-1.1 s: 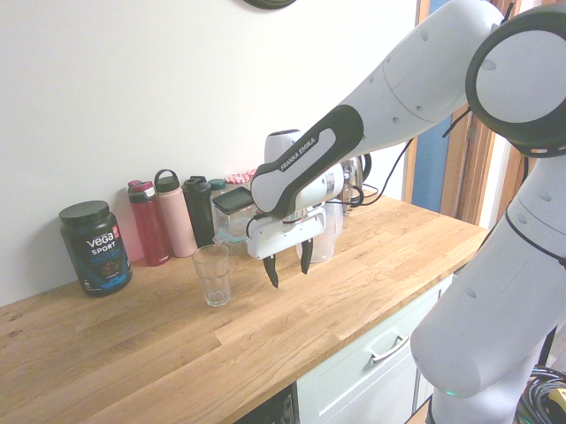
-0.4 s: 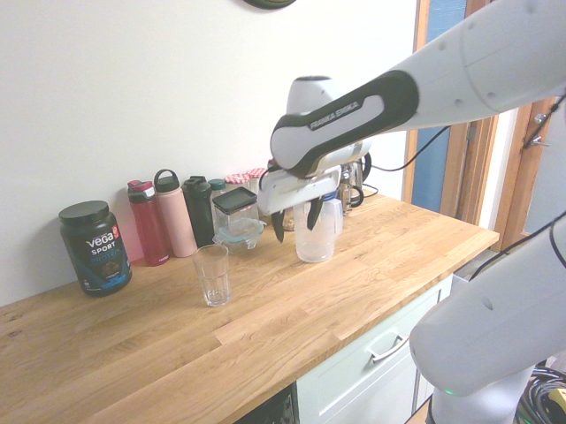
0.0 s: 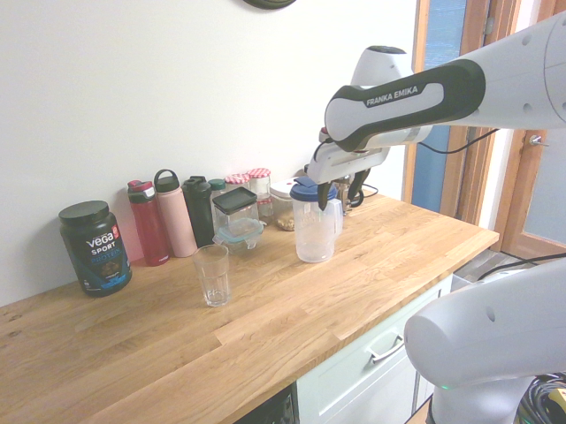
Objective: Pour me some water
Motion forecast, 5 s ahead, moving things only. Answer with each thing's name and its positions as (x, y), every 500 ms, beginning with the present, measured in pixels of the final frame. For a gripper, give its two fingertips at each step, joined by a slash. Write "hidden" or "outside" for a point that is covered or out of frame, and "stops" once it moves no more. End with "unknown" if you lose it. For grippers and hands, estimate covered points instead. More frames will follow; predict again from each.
clear pitcher with blue lid: (315, 220) (315, 220) (315, 220) (314, 219) (314, 218) (315, 215) (291, 210) (261, 211) (250, 215) (253, 216) (248, 216)
robot gripper: (323, 210)/(349, 200) (332, 210)/(358, 201) (317, 210)/(341, 202) (318, 218)/(337, 210) (323, 219)/(334, 213) (327, 217)/(332, 214) (307, 205)/(312, 201) (280, 198)/(285, 194) (266, 198)/(270, 193) (259, 195)/(262, 192) (251, 193)/(255, 190)

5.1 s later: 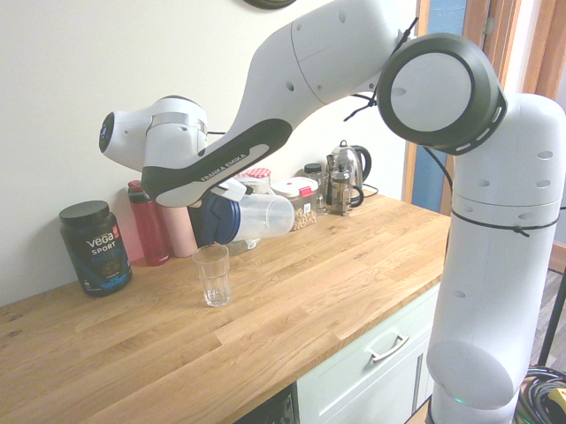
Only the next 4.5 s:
clear pitcher with blue lid: (247, 216) (252, 213) (273, 214) (292, 217) (304, 214) (317, 207) (326, 202) (321, 208) stops
robot gripper: (249, 193)/(253, 189) (260, 192)/(264, 188) (286, 196)/(290, 192) (307, 202)/(312, 198) (319, 207)/(325, 204) (329, 212)/(334, 208) (335, 210)/(341, 206) (329, 216)/(336, 211) (326, 217)/(338, 213) (324, 218)/(339, 214)

